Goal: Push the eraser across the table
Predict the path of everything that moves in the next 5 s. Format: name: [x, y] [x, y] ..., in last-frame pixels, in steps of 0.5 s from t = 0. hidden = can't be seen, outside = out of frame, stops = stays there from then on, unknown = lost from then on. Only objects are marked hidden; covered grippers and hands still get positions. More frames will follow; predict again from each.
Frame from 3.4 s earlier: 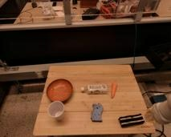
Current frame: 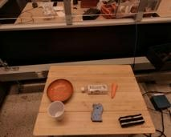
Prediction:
black eraser with white stripes: [131, 120] [131, 120] [131, 120] [131, 120] [131, 120] [131, 119] [131, 118] [130, 117] [130, 116] [130, 115] [130, 114]

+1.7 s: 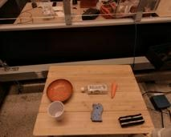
black eraser with white stripes: [131, 120] [131, 119] [131, 118] [131, 117] [130, 116] [130, 115] [130, 114] [130, 113] [129, 112] [129, 111] [129, 110]

